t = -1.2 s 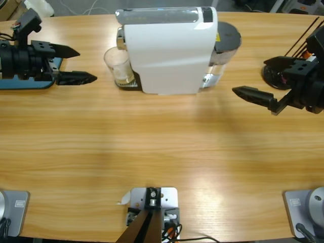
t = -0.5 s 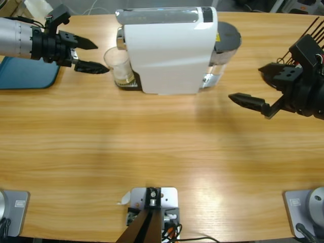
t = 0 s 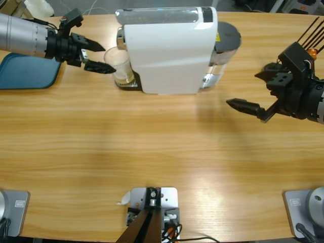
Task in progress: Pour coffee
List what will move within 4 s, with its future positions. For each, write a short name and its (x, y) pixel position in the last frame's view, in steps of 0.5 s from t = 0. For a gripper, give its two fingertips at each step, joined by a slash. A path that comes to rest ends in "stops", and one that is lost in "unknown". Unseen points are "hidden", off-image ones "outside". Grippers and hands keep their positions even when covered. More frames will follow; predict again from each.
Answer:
clear glass cup: (119, 65) (119, 65) (119, 64) (88, 58) (56, 51) (40, 52) (35, 57) (31, 61) (31, 60)
robot's left gripper: (98, 48)/(107, 69) (108, 47)/(116, 68) (118, 57)/(118, 57) (118, 59)/(118, 59) (78, 45)/(78, 45) (10, 47)/(10, 47) (18, 55)/(25, 55) (6, 54)/(32, 53) (19, 93)/(37, 113)
robot's right gripper: (239, 103)/(267, 78) (237, 100)/(266, 74) (237, 98)/(265, 72) (237, 98)/(265, 72) (237, 97)/(265, 72) (237, 97)/(265, 72) (237, 97)/(265, 72) (238, 101)/(266, 75) (246, 95)/(276, 69)

